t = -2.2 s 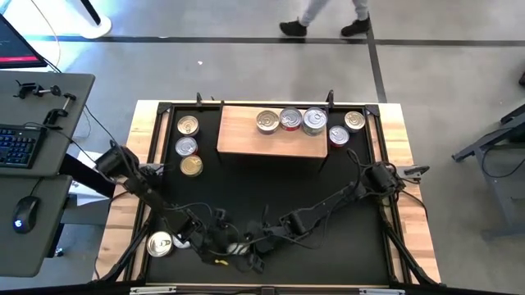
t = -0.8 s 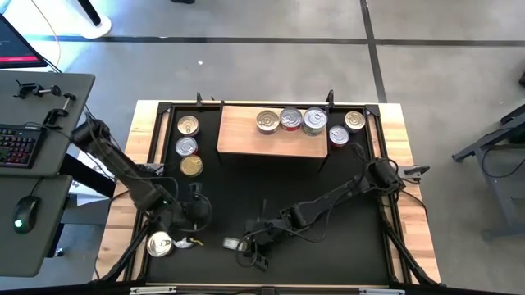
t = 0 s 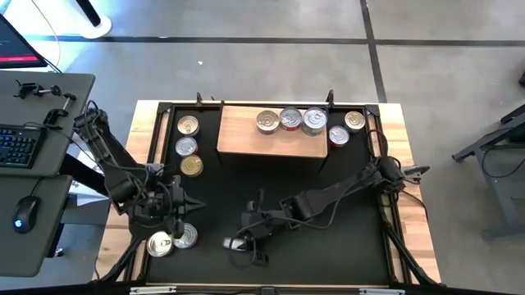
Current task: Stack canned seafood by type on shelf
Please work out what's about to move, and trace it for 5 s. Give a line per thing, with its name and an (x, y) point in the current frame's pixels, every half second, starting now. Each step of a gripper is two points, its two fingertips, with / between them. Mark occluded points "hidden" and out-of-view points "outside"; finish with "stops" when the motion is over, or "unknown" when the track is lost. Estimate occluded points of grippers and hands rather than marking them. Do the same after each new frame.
gold-lidded can with pale label: (235, 244) (235, 244) (235, 244) (235, 243) (229, 230) (226, 201) (231, 186) (246, 166) (260, 147) hidden hidden
left gripper: (206, 206)/(206, 203) (207, 203)/(207, 202) (207, 202)/(207, 200) (207, 200)/(207, 198) (204, 197)/(204, 196) (199, 189)/(199, 187) (199, 189)/(199, 187) (208, 201)/(209, 199) (217, 215)/(218, 212) (214, 214)/(214, 211) (212, 197)/(212, 193)
right gripper: (232, 230)/(238, 259) (233, 231)/(239, 257) (233, 233)/(238, 255) (232, 234)/(238, 252) (229, 224)/(231, 239) (231, 199)/(223, 211) (236, 183)/(229, 197) (249, 160)/(244, 176) (257, 136)/(254, 154) (242, 119)/(241, 140) (240, 118)/(243, 139)

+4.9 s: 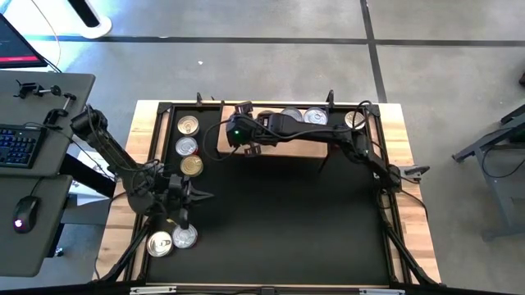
gold-lidded can with pale label: (191, 166) (191, 166) (191, 166) (191, 166) (191, 166) hidden hidden (210, 206) (259, 227) stops
left gripper: (215, 197)/(215, 194) (201, 196)/(203, 187) (187, 195)/(190, 180) (178, 192)/(183, 170) (188, 181)/(191, 154) (189, 179)/(194, 154) (194, 188)/(200, 167) (206, 216)/(216, 196) (257, 238)/(264, 216) stops
right gripper: (239, 115)/(242, 135) (244, 131)/(247, 155) (249, 147)/(253, 174) (259, 167)/(264, 195) (284, 198)/(292, 220) (300, 217)/(308, 233) (309, 227)/(315, 239) (311, 242)/(314, 249) (284, 229)/(290, 243) (278, 225)/(284, 243) (273, 221)/(279, 244)

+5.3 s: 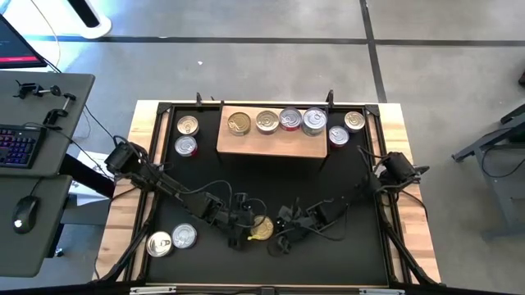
gold-lidded can with pale label: (261, 228) (258, 229) (250, 228) (242, 223) (243, 216) (243, 215) hidden hidden (238, 191) (240, 142) (238, 122)
left gripper: (259, 238)/(265, 217) (255, 239)/(262, 218) (247, 240)/(255, 218) (232, 240)/(240, 210) (219, 236)/(223, 217) (231, 254)/(232, 250) (228, 256)/(228, 254) (223, 252)/(223, 249) (193, 213)/(193, 210) (191, 212)/(192, 210) (202, 207)/(203, 205)
right gripper: (270, 219)/(276, 244) (266, 217)/(273, 243) (262, 218)/(268, 245) (258, 214)/(266, 242) (251, 202)/(257, 230) (243, 200)/(248, 229) (241, 202)/(247, 225) (241, 204)/(248, 226) (239, 187)/(241, 209) (241, 132)/(238, 154) (238, 112)/(238, 134)

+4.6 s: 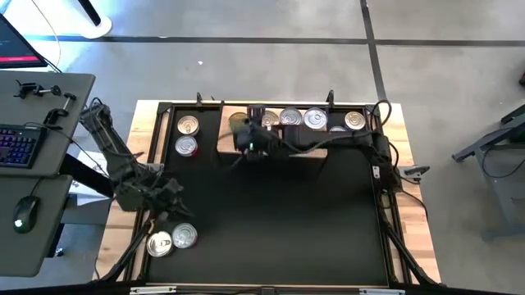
left gripper: (194, 217)/(195, 215) (205, 203)/(206, 202) (206, 200)/(207, 198) (206, 200)/(207, 198) (206, 200)/(207, 199) (207, 201)/(208, 199) (207, 201)/(208, 199) (207, 201)/(208, 199) (207, 203)/(208, 201) stops

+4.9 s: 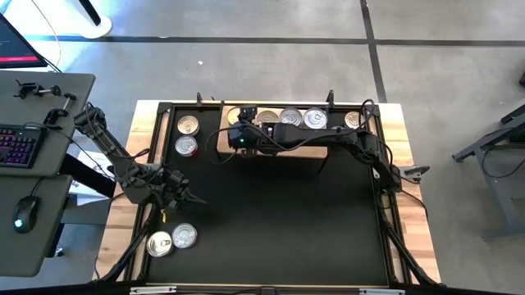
silver-lidded can with red label: (185, 236) (185, 236) (185, 236) hidden hidden hidden hidden (264, 226) stops
left gripper: (207, 204)/(208, 202) (201, 217)/(205, 212) (195, 231)/(203, 221) (190, 237)/(200, 224) (185, 241)/(197, 226) (180, 245)/(194, 228) (214, 242)/(225, 223) (248, 238)/(255, 218) (262, 237)/(268, 216) stops
right gripper: (240, 107)/(237, 130) (242, 118)/(232, 139) (243, 130)/(227, 148) (263, 162)/(252, 178) (287, 200)/(284, 213) (312, 238)/(316, 247) (302, 232)/(305, 245) (292, 225)/(295, 243) (282, 219)/(285, 242) (272, 214)/(277, 242) (271, 213)/(277, 241)

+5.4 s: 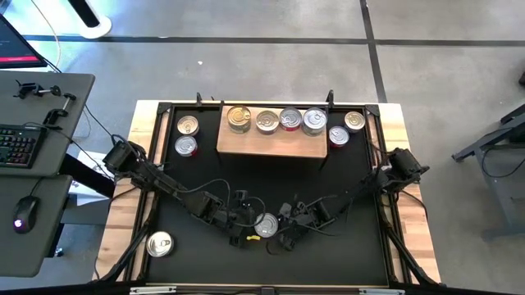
silver-lidded can with red label: (266, 225) (261, 224) (255, 222) (253, 224) (253, 223) (253, 219) (253, 215) hidden hidden hidden (244, 160)
left gripper: (262, 236)/(269, 215) (258, 235)/(264, 213) (254, 234)/(259, 212) (247, 236)/(253, 210) (239, 237)/(245, 214) (232, 235)/(236, 220) (225, 233)/(227, 227) (222, 232)/(223, 229) (216, 237)/(217, 234) (211, 227)/(212, 225) (213, 212)/(214, 210)
right gripper: (270, 211)/(277, 240) (264, 210)/(270, 239) (257, 208)/(263, 238) (252, 211)/(257, 237) (250, 211)/(256, 234) (250, 207)/(256, 230) (250, 204)/(257, 226) (249, 202)/(256, 224) (248, 204)/(256, 226) (248, 178)/(249, 200) (247, 150)/(242, 171)

